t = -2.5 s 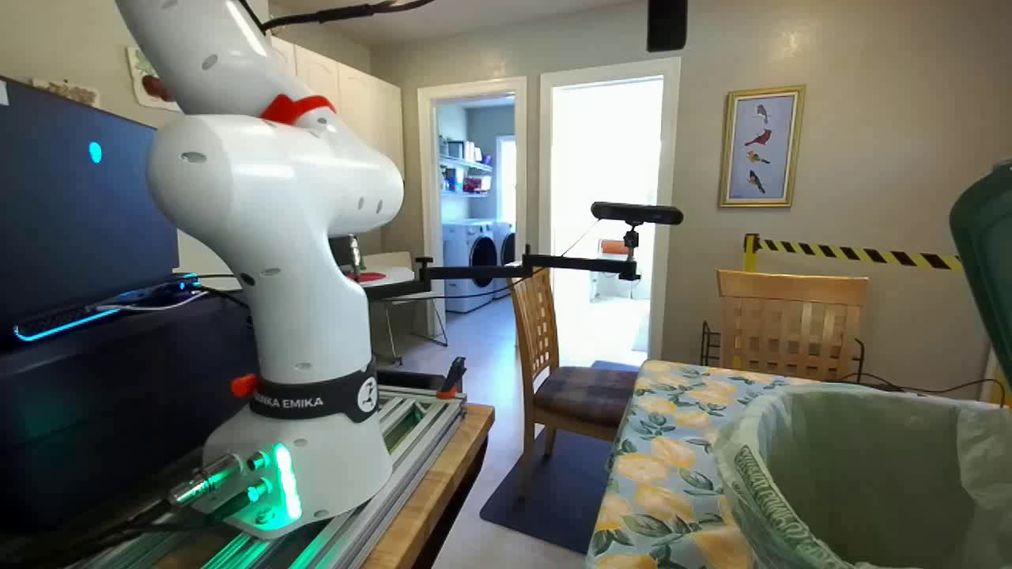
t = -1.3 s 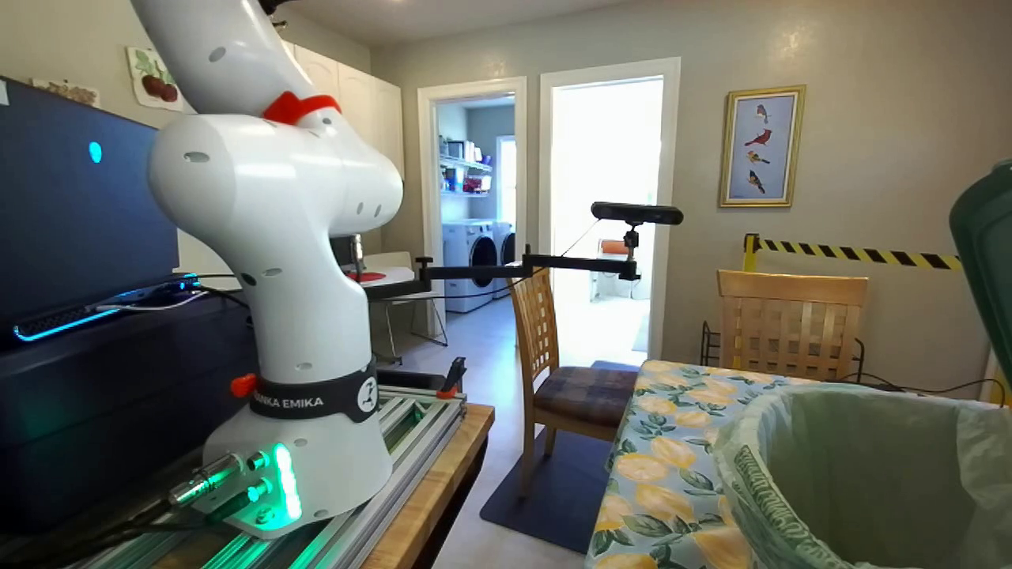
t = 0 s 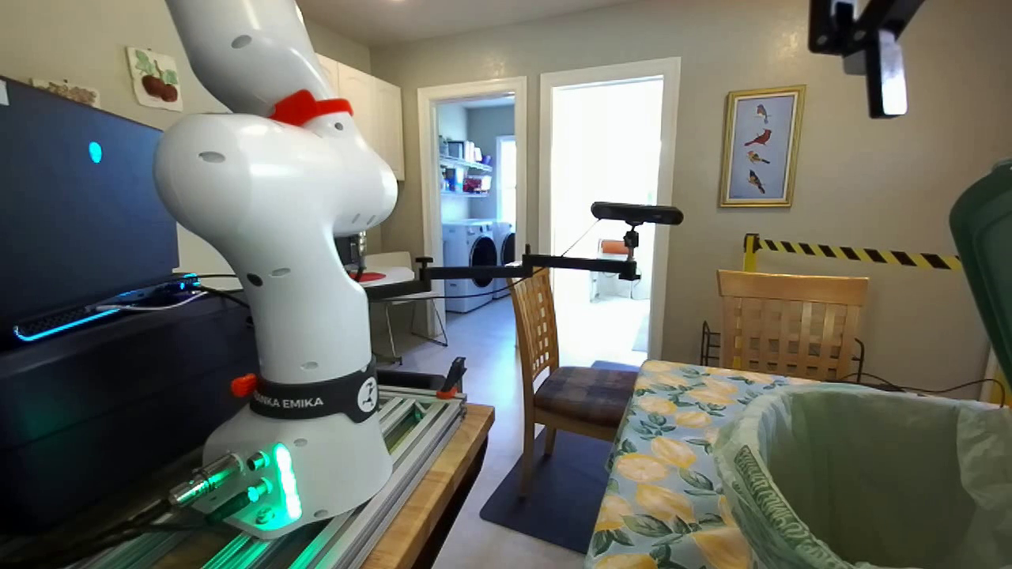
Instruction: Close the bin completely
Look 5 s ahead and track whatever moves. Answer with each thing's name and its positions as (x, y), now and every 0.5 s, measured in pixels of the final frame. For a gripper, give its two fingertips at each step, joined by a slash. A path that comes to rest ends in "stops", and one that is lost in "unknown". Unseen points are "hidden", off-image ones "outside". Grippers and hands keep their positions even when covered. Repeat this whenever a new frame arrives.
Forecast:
green bin lid: (988, 261) (988, 261) (988, 261) (989, 261) (980, 272) (963, 288) (964, 295) (969, 304) (970, 306) (960, 308) (945, 323)
bin with pale green liner: (873, 485) (873, 485) (873, 485) (873, 485) (873, 485) (869, 485) (851, 482) (837, 480) (840, 480) (836, 480) (846, 480)
gripper: outside/(901, 114) outside/(965, 134) outside/(940, 215) outside/(973, 213) outside/(961, 257) outside outside outside outside outside outside/(895, 308)

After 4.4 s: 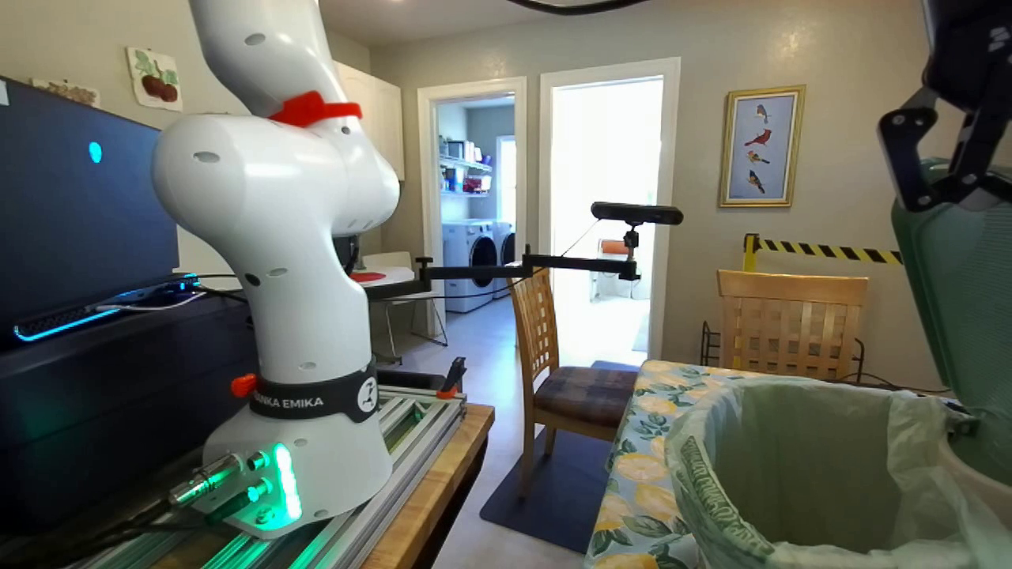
green bin lid: (963, 305) (948, 320) (930, 337) (903, 358) (874, 381) (857, 407) (848, 434) (840, 461) stops
gripper: outside outside/(929, 299) (989, 309)/(846, 309) (924, 332)/(782, 322) (897, 334)/(734, 315) (820, 353)/(678, 319) (818, 331)/(696, 295) (848, 283)/(741, 257) (837, 234)/(769, 223) (787, 225)/(743, 217) (770, 219)/(729, 213)

